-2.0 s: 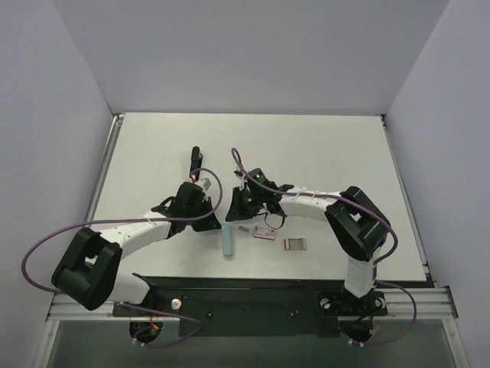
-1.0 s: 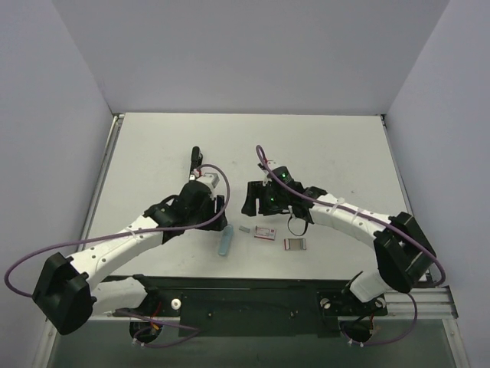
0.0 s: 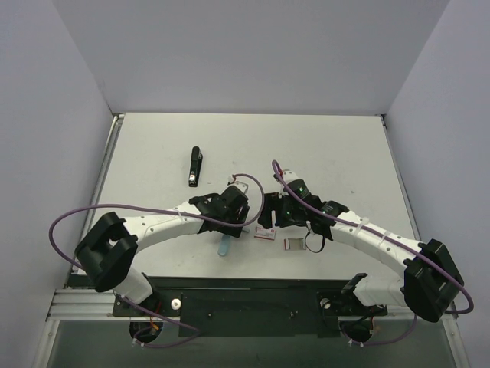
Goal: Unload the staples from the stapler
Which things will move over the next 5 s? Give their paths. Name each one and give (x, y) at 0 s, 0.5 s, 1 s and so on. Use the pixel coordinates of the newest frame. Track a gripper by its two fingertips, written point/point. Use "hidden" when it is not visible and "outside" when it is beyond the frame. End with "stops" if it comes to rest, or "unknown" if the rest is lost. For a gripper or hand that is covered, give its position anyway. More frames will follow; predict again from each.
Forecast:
light blue stapler: (225, 240) (225, 240) (226, 239) (235, 238) (238, 241) (239, 246) (239, 252) (238, 252) (238, 253) (237, 254) (235, 256)
robot's left gripper: (218, 224)/(237, 231) (221, 227)/(233, 231) (224, 226)/(233, 229) (236, 218)/(244, 224) (244, 229)/(248, 237) (244, 235)/(247, 244) (245, 237)/(246, 246) (244, 237)/(245, 247) (244, 238)/(245, 248) stops
robot's right gripper: (260, 221)/(274, 218) (260, 222)/(274, 219) (265, 220)/(276, 218) (267, 217)/(274, 213) (262, 231)/(269, 219) (254, 239)/(257, 227) (252, 245)/(253, 235) (248, 249)/(248, 240) (246, 250)/(246, 243) (245, 248)/(245, 245) (250, 257)/(250, 255)

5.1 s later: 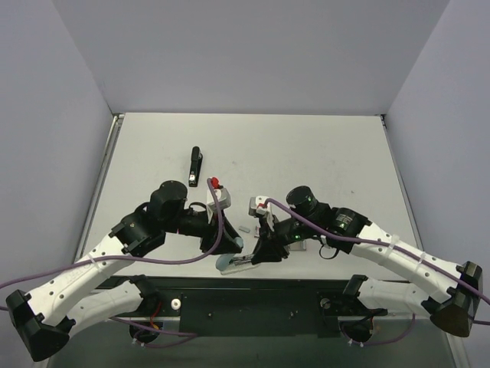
light blue stapler: (235, 257) (236, 255) (236, 253) (236, 249) (236, 239) (236, 229) (233, 216) (231, 207) (226, 208) (226, 207) (228, 203)
robot's left gripper: (241, 240)/(242, 249) (242, 236)/(243, 245) (242, 234)/(243, 244) (241, 230)/(244, 239) (239, 220)/(244, 228) (238, 207)/(245, 213) (231, 193)/(240, 197) (228, 186)/(238, 188) (230, 177)/(240, 179) (231, 175)/(241, 176) (232, 172)/(242, 174)
robot's right gripper: (252, 261)/(252, 259) (252, 258)/(252, 256) (252, 243)/(255, 234) (254, 226)/(254, 226) (245, 224)/(245, 224) (242, 221)/(242, 221) (237, 217)/(237, 217) (230, 211)/(230, 211) (224, 214)/(224, 214) (224, 212)/(224, 212) (230, 209)/(230, 209)

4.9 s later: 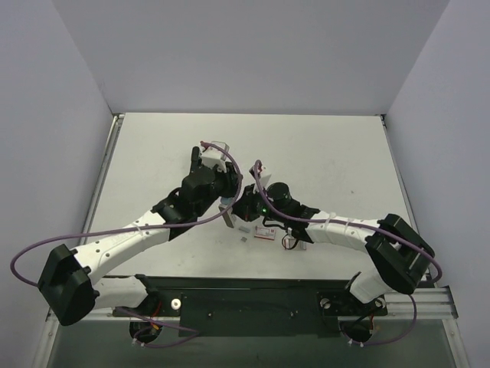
light blue stapler: (227, 205) (230, 193) (225, 195) (224, 196) (223, 197) (229, 206) (232, 207) (227, 186) (223, 169) (215, 160) (213, 160)
robot's left gripper: (232, 173)/(242, 175) (227, 173)/(237, 175) (222, 175)/(231, 177) (222, 177)/(232, 179) (224, 179)/(233, 182) (231, 193)/(239, 197) (234, 189)/(242, 194) (225, 168)/(235, 171) (221, 154)/(231, 156) (210, 147)/(219, 147) (211, 154)/(219, 154)
robot's right gripper: (229, 209)/(229, 209) (244, 203)/(244, 203) (250, 206)/(250, 206) (239, 208)/(239, 208) (228, 189)/(228, 189) (229, 192)/(229, 192) (244, 190)/(244, 190) (265, 197)/(265, 197) (266, 205)/(266, 205) (266, 206)/(266, 206) (265, 209)/(265, 209)

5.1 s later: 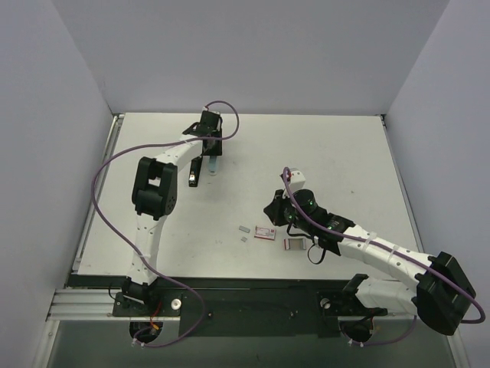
robot's left gripper: (211, 154)/(219, 153) (208, 157)/(219, 157) (202, 157)/(222, 157) (205, 154)/(227, 154) (204, 166)/(227, 168) (196, 187)/(219, 193) (183, 187)/(206, 191) (176, 186)/(200, 189) (169, 184)/(193, 185) stops
robot's right gripper: (265, 209)/(265, 209) (263, 210)/(266, 209) (262, 211)/(268, 210) (271, 210)/(279, 209) (285, 226)/(295, 225) (272, 244)/(284, 241) (243, 233)/(253, 225) (240, 224)/(249, 216) (237, 232)/(245, 224) stops

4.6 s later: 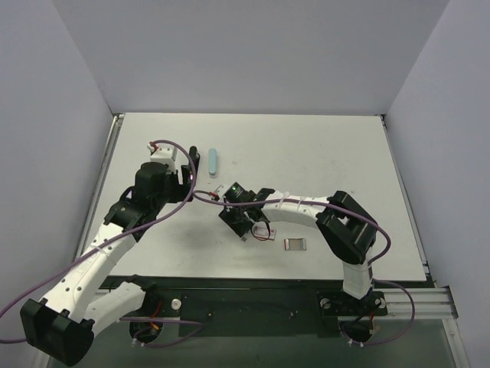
robot's right gripper: (237, 231)/(243, 225) (238, 229)/(242, 225) (242, 225)/(243, 223) (248, 221)/(249, 220) (259, 208)/(260, 207) (283, 222)/(285, 222) (291, 231)/(293, 231) (293, 233)/(294, 234) (291, 235)/(293, 235) stops

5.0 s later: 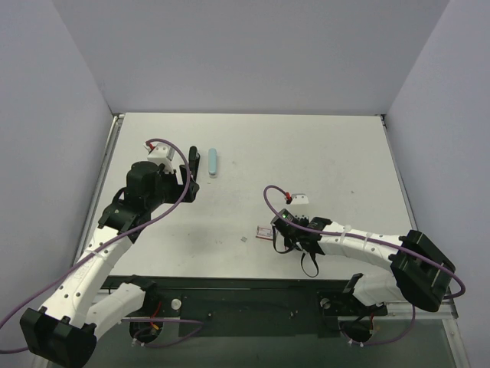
robot's right gripper: (291, 238)/(292, 238) (289, 238)/(291, 238) (291, 237)/(292, 237) (292, 239)/(293, 238) (289, 238)/(295, 238) (285, 233)/(293, 232) (252, 239)/(263, 231) (237, 246)/(245, 235) (238, 244)/(245, 235) (238, 242)/(243, 236) (240, 241)/(242, 238)

